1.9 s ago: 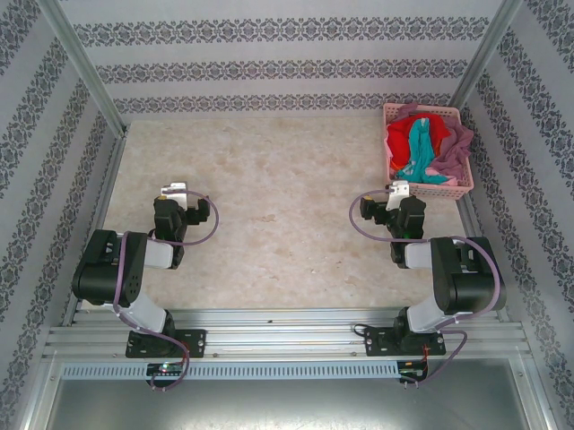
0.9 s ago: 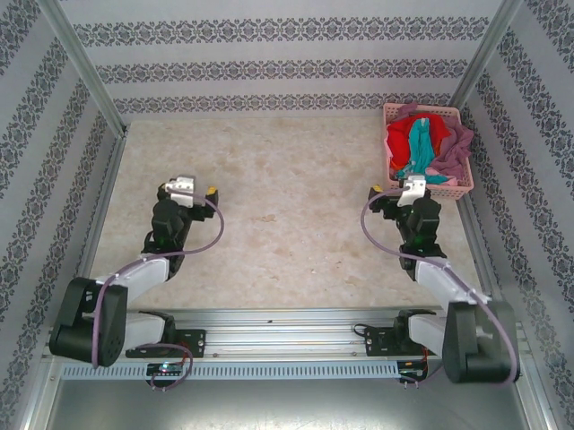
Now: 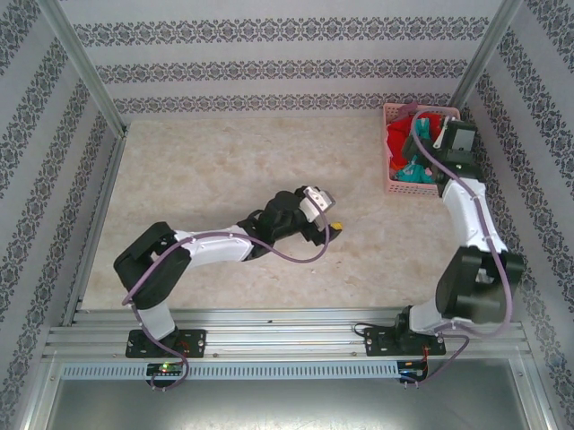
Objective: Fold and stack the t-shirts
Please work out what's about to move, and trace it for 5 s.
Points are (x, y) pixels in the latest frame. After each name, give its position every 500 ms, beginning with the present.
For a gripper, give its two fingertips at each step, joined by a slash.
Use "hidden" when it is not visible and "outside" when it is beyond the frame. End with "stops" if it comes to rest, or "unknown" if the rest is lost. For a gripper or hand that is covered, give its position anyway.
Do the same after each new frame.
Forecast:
teal t-shirt with SHINE star print: (421, 154) (421, 154) (421, 154) (420, 154) (422, 152) (428, 148) (433, 143) (423, 122) (365, 107) (287, 168) (267, 196)
robot's left gripper: (319, 196)/(338, 223) (330, 200)/(348, 228) (328, 200)/(347, 227) (326, 202)/(345, 229) (321, 203)/(340, 230) (320, 203)/(340, 229) (320, 203)/(341, 229) (319, 202)/(340, 227) (300, 192)/(325, 212) (262, 205)/(291, 218) (207, 228)/(238, 217)
robot's right gripper: (413, 145)/(444, 157) (415, 154)/(437, 161) (422, 160)/(422, 160) (419, 137)/(436, 143) (411, 169)/(415, 170) (427, 143)/(428, 143) (437, 114)/(437, 114) (470, 62)/(470, 62) (389, 52)/(390, 52) (310, 102)/(328, 103) (328, 157)/(355, 165)

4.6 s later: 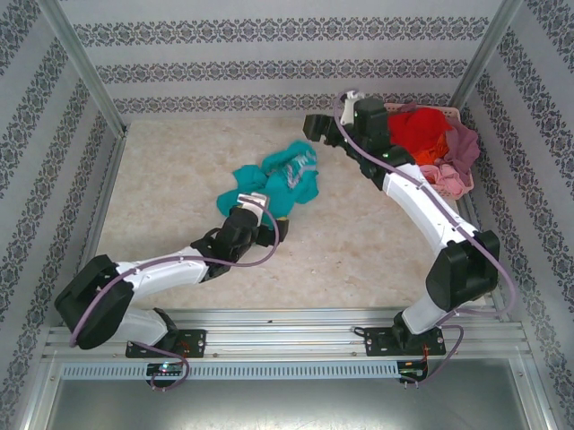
teal t-shirt with SHINE star print: (270, 184) (266, 199) (267, 200) (267, 201) (266, 203) (261, 208) (260, 203) (267, 186) (262, 158) (247, 127) (241, 159)
robot's left gripper: (252, 209)/(282, 218) (201, 233)/(229, 218) (203, 213)/(224, 197) (217, 211)/(230, 201) (216, 217)/(216, 217) (213, 222)/(213, 222) (211, 225)/(211, 225) (182, 176)/(183, 176) (175, 143)/(175, 143) (143, 104)/(143, 104) (156, 160)/(156, 160)
robot's right gripper: (309, 119)/(336, 122) (323, 164)/(349, 172) (306, 188)/(329, 193) (309, 189)/(331, 194) (322, 192)/(338, 198) (307, 197)/(315, 199) (308, 193)/(308, 193) (350, 143)/(350, 143) (360, 127)/(360, 127) (336, 80)/(336, 80) (331, 167)/(331, 166)

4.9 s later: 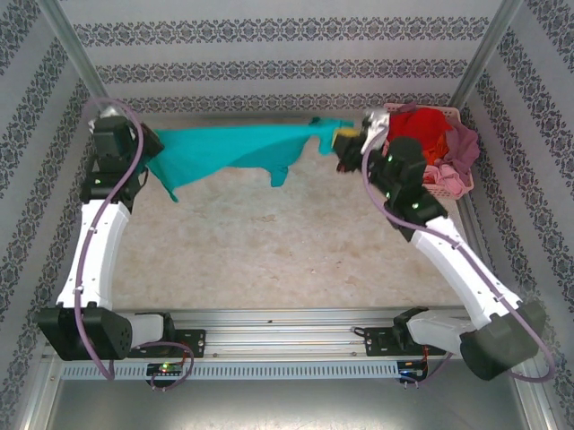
teal t-shirt with SHINE star print: (239, 150) (249, 191) (251, 199) stops
robot's left gripper: (148, 134)/(148, 134) (156, 226)/(179, 204) (173, 267)/(188, 244) (176, 270)/(187, 248) (175, 271)/(186, 249) (175, 271)/(186, 249) (175, 271)/(186, 249) (173, 269)/(180, 251) (168, 267)/(176, 250) (169, 267)/(174, 257) (170, 258)/(170, 258)
robot's right gripper: (337, 131)/(337, 131) (331, 202)/(356, 204) (329, 210)/(347, 214) (326, 214)/(344, 217) (316, 231)/(327, 231) (327, 217)/(344, 219) (329, 223)/(330, 223) stops

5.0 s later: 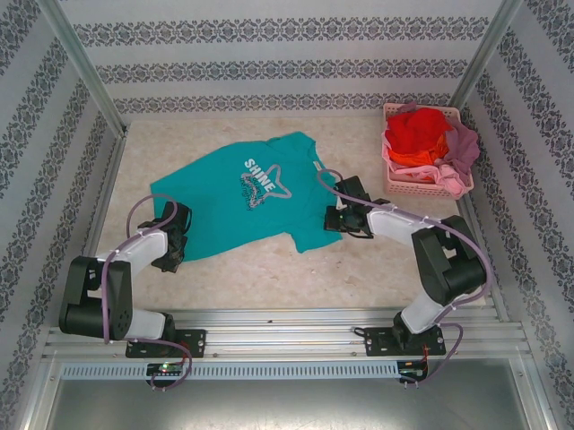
teal t-shirt with SHINE star print: (251, 198) (267, 190) (283, 202) (276, 153) (268, 82) (265, 121) (262, 160) (259, 200) stops
robot's left gripper: (170, 258)/(170, 257) (166, 228)/(166, 228) (172, 199)/(172, 199) (173, 112)/(173, 112) (137, 55)/(137, 55) (169, 213)/(169, 213) (173, 245)/(173, 245) (156, 244)/(176, 219) (163, 237)/(184, 212) (165, 239)/(186, 215) (177, 214)/(199, 193)
robot's right gripper: (329, 222)/(329, 222) (349, 197)/(349, 197) (355, 168)/(355, 168) (341, 94)/(341, 94) (376, 35)/(376, 35) (343, 215)/(343, 215) (340, 238)/(340, 238) (334, 232)/(358, 235) (312, 253)/(323, 251) (295, 268)/(306, 266) (313, 192)/(330, 195)

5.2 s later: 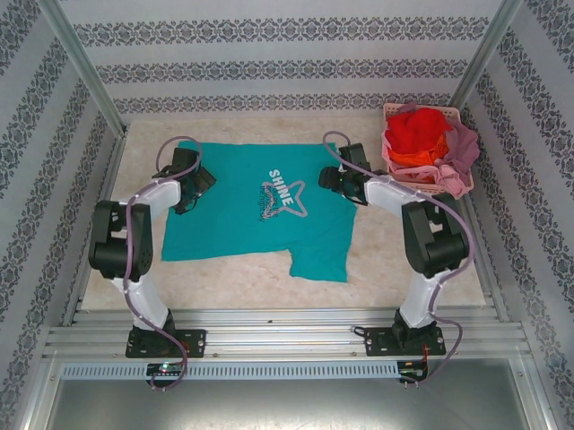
robot's left gripper: (184, 202)/(205, 182) (190, 194)/(210, 174) (174, 202)/(195, 180) (154, 251)/(166, 233) (158, 253)/(166, 240) (161, 248)/(164, 245) stops
robot's right gripper: (324, 179)/(338, 183) (321, 173)/(334, 179) (323, 165)/(341, 169) (303, 213)/(323, 207) (305, 215)/(325, 209) (308, 217)/(328, 212) (311, 246)/(328, 231) (322, 268)/(329, 255) (325, 268)/(330, 256) (328, 265)/(335, 254) (319, 250)/(332, 242)

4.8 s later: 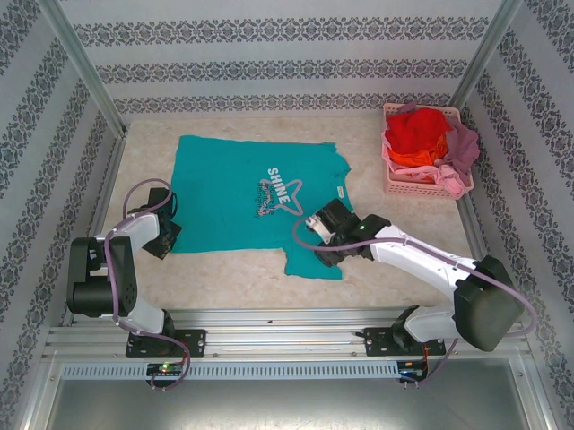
teal t-shirt with SHINE star print: (257, 200) (257, 200) (258, 199) (258, 192) (258, 185) (259, 182) stops
robot's left gripper: (164, 245)/(164, 245) (164, 245)/(164, 245) (166, 245)/(166, 245) (165, 226)/(165, 226) (165, 208)/(165, 208) (168, 198)/(168, 198) (169, 194)/(169, 194) (172, 191)/(172, 191) (174, 187)/(174, 187) (172, 197)/(181, 186) (171, 207)/(189, 185)
robot's right gripper: (323, 254)/(334, 243) (325, 267)/(337, 262) (331, 261)/(331, 261) (334, 230)/(334, 230) (334, 209)/(334, 209) (333, 193)/(333, 193) (332, 180)/(332, 180) (334, 181)/(334, 181) (336, 182)/(336, 182) (326, 183)/(344, 185) (312, 190)/(332, 190)

